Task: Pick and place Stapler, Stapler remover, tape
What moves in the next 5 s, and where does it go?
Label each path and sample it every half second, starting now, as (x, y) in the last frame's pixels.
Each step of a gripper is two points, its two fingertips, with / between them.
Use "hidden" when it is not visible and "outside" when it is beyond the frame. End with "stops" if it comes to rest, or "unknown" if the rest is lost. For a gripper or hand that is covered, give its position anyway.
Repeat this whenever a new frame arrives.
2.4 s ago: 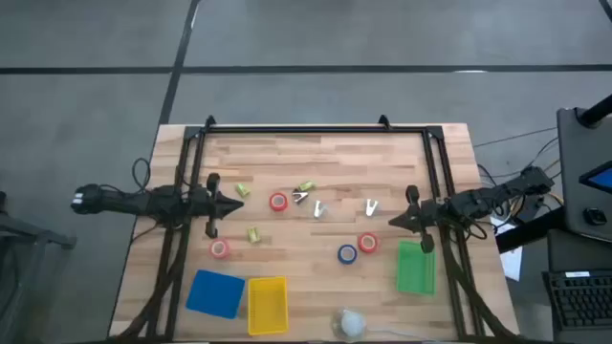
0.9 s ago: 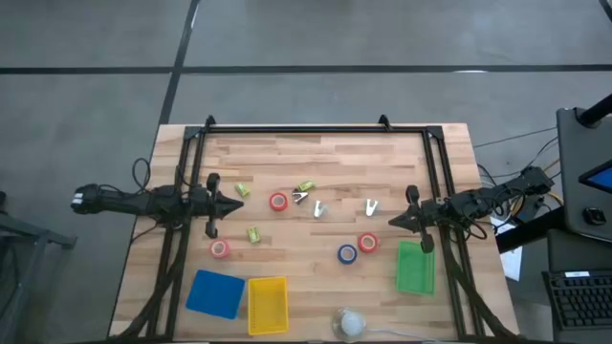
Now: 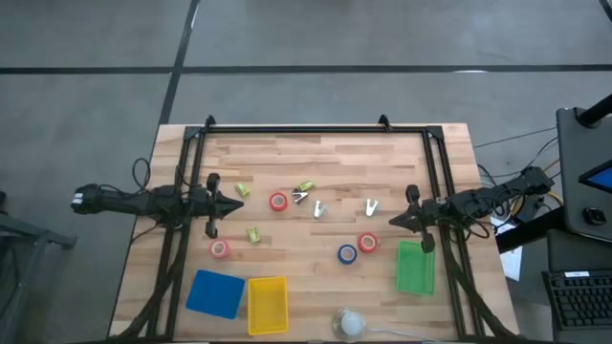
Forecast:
robot's right gripper: (389, 223)/(389, 223) (390, 221)/(390, 221) (365, 230)/(368, 219) (366, 239)/(377, 222) (364, 249)/(375, 232) (361, 250)/(371, 235) (361, 251)/(370, 236) (361, 253)/(371, 237) (366, 252)/(374, 236) (363, 258)/(374, 240) (365, 257)/(374, 241)

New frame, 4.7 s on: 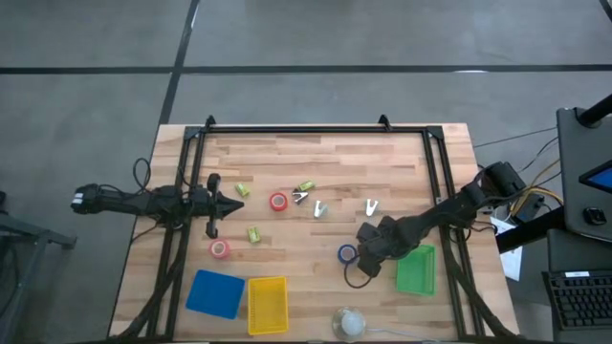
red tape roll: hidden hidden (380, 260) (403, 256) hidden hidden hidden hidden hidden (415, 259) (415, 259)
robot's right gripper: (364, 258)/(374, 240) (365, 256)/(373, 242) (373, 265)/(379, 251) (400, 264)/(409, 251) (408, 263)/(420, 251) (408, 266)/(420, 253) (407, 264)/(420, 251) (406, 266)/(421, 249) (379, 260)/(390, 239) (349, 251)/(359, 231) (343, 258)/(351, 237)

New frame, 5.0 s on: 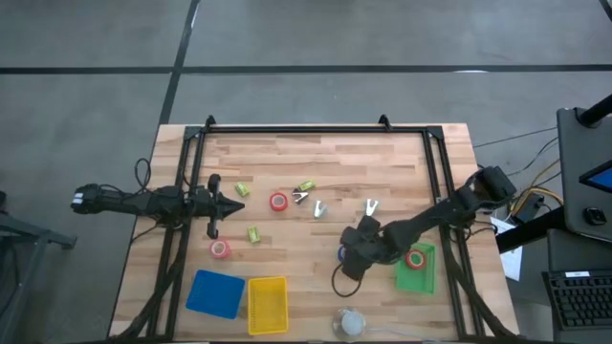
blue tape roll: (347, 254) hidden hidden hidden hidden hidden (410, 258) (414, 259) stops
robot's right gripper: (343, 258)/(351, 237) (342, 260)/(350, 240) (342, 258)/(348, 241) (345, 256)/(350, 241) (361, 259)/(368, 244) (391, 263)/(402, 250) (405, 261)/(418, 252) (408, 258)/(422, 249) (406, 260)/(422, 249) (399, 263)/(415, 250) (385, 258)/(397, 243)

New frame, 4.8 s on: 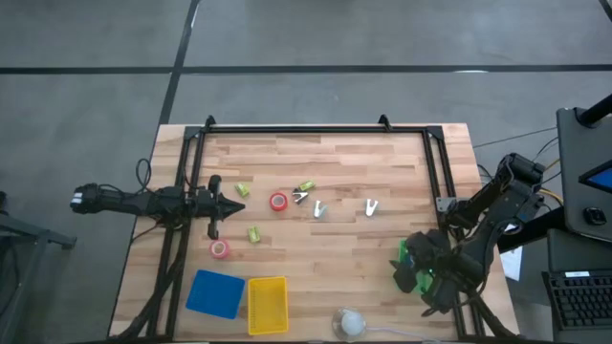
red tape roll: (278, 202) (278, 202) (278, 202) (278, 202) (278, 202) (278, 202) (278, 202) (278, 202) (278, 202) (286, 202) (312, 203)
robot's left gripper: (245, 207)/(245, 208) (245, 207)/(245, 208) (245, 207)/(245, 208) (240, 193)/(240, 193) (253, 191)/(256, 200) (268, 187)/(277, 204) (274, 187)/(285, 203) (276, 193)/(286, 208) (277, 195)/(286, 207) (285, 198)/(293, 209) (318, 197)/(319, 209)
robot's right gripper: (390, 261)/(403, 246) (380, 257)/(389, 242) (381, 244)/(381, 243) (380, 240)/(380, 240) (378, 234)/(378, 234) (377, 234)/(377, 234) (375, 238)/(375, 238) (375, 238)/(375, 238) (375, 238)/(375, 238) (374, 237)/(374, 237) (354, 240)/(360, 228)

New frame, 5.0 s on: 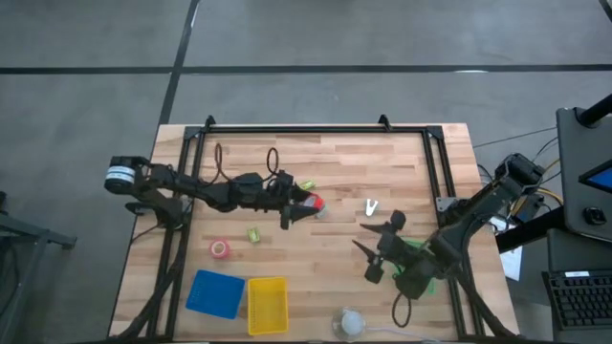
red tape roll: (314, 203) (320, 199) (322, 202) (322, 203) (322, 204) (321, 204) (325, 209) (345, 228) (370, 248) hidden hidden
robot's left gripper: (318, 197)/(319, 209) (327, 192)/(325, 206) (328, 194)/(326, 209) (328, 196)/(326, 210) (328, 196)/(326, 210) (328, 196)/(326, 210) (328, 194)/(324, 212) (326, 199)/(321, 219) stops
robot's right gripper: (353, 240)/(360, 226) (337, 224)/(351, 200) (318, 220)/(333, 197) (313, 217)/(328, 193) (312, 217)/(325, 194) (314, 216)/(325, 197) (314, 216)/(325, 198) (337, 239)/(345, 220) (384, 270)/(392, 254) (412, 283)/(422, 269) (412, 286)/(422, 272)

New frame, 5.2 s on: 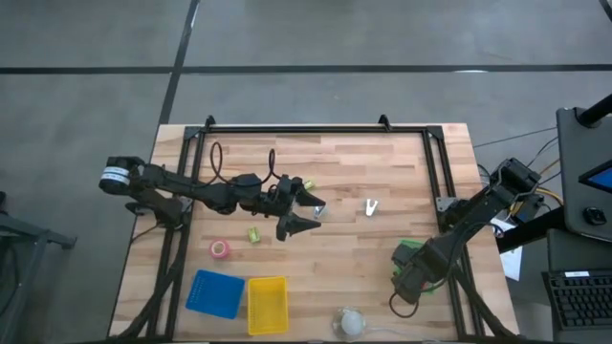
pink tape roll: (220, 248) (220, 248) (220, 248) (220, 248) hidden hidden hidden hidden hidden hidden (291, 232)
robot's left gripper: (325, 203)/(321, 223) (325, 209)/(320, 229) (305, 238)/(300, 257) (249, 228)/(258, 246) (219, 233)/(231, 252) (210, 235)/(224, 252) (217, 237)/(229, 254) (216, 237)/(228, 255) (219, 237)/(228, 252) (256, 223)/(262, 240) (299, 221)/(303, 242)
robot's right gripper: (412, 286)/(423, 272) (411, 288)/(424, 269) (403, 291)/(414, 274) (394, 291)/(404, 273) (394, 290)/(403, 271) (394, 290)/(403, 271) (393, 289)/(403, 271) (392, 289)/(401, 270) (391, 287)/(400, 269) (377, 279)/(385, 260) (345, 264)/(354, 244)

